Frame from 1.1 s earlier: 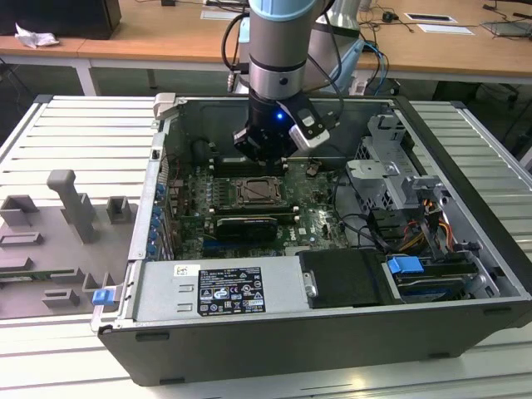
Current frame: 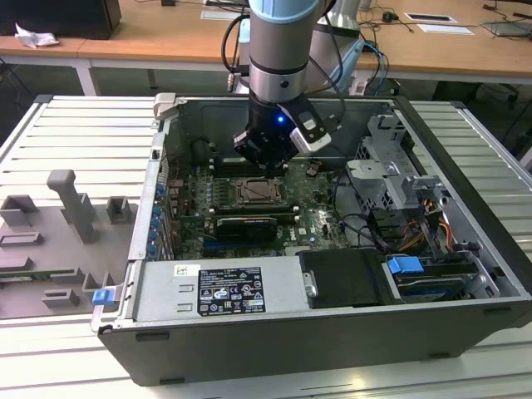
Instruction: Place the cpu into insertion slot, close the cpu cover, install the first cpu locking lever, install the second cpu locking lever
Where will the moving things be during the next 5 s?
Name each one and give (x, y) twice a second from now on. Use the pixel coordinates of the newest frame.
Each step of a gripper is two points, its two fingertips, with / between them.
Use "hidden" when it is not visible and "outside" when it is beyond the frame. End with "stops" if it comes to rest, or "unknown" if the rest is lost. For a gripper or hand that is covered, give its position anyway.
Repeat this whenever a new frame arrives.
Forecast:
gripper: (269, 180)/(268, 180) (269, 181)/(269, 181) (270, 185)/(269, 185) (270, 187)/(270, 187) (271, 192)/(270, 192) (270, 195)/(270, 195) (263, 198)/(263, 198) (254, 201)/(254, 201) (252, 202)/(252, 202) (249, 204)/(249, 204) (243, 205)/(243, 205)

